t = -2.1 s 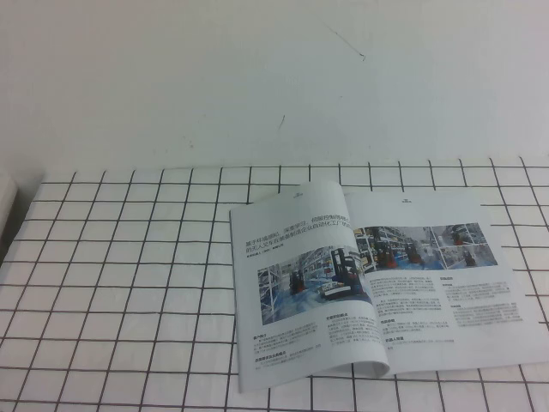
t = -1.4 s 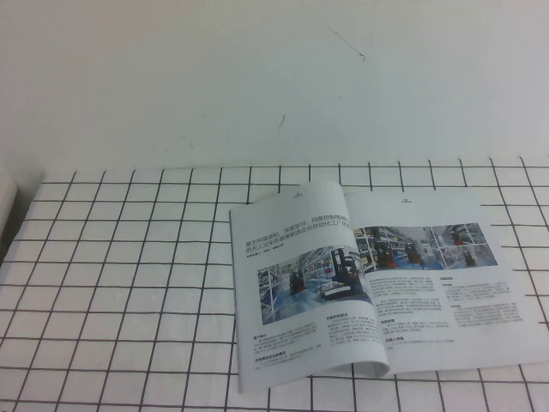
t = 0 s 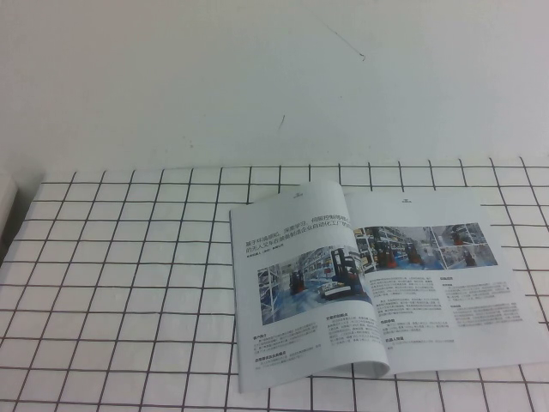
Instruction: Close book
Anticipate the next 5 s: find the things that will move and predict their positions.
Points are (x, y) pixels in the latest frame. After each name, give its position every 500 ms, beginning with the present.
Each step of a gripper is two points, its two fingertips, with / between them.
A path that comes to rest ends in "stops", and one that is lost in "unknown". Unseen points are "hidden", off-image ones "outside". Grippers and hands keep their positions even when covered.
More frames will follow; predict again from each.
left gripper: outside outside outside outside (154, 265)/(154, 275) (213, 299)/(212, 308) (234, 281)/(232, 290) (239, 279)/(238, 287) (242, 277)/(240, 284) (241, 276)/(238, 282) (239, 274)/(236, 281)
right gripper: outside outside outside outside (418, 246)/(421, 256) (398, 286)/(403, 295) (406, 293)/(411, 302) stops

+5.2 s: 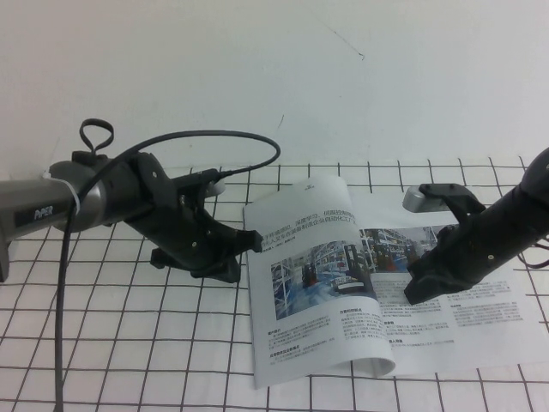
magazine book: (388, 282) (391, 279) (413, 278) (400, 278) (392, 278) (402, 277) (409, 276) (396, 276) (397, 276) (400, 272) (407, 264)
left gripper: (238, 274)/(235, 280) (257, 265)/(254, 272) (322, 247)/(318, 253) (287, 234)/(283, 240) (271, 241)/(255, 247) (305, 252)/(275, 261) (350, 218)/(328, 233) (347, 193)/(331, 210) (287, 222)/(264, 237) (298, 227)/(277, 243) (321, 203)/(298, 222)

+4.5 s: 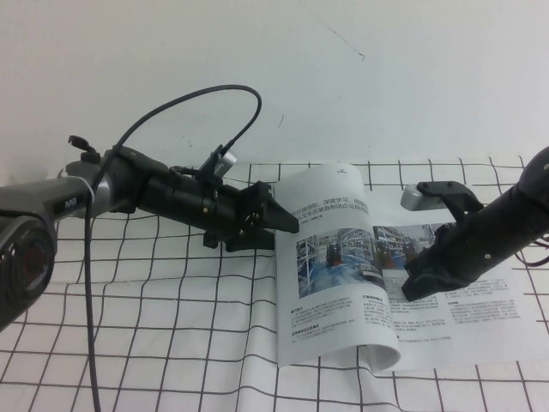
magazine book: (400, 272) (407, 264) (435, 252) (443, 260) stops
left gripper: (298, 227)/(277, 243) (321, 203)/(298, 222) (394, 141)/(375, 161) (443, 141)/(429, 156) (395, 107)/(384, 123) (335, 243)/(320, 267) (247, 352)/(248, 367) outside outside outside outside
right gripper: (402, 289)/(407, 300) (403, 286)/(408, 295) (422, 241)/(427, 255) (527, 129)/(533, 143) outside outside outside outside outside outside outside

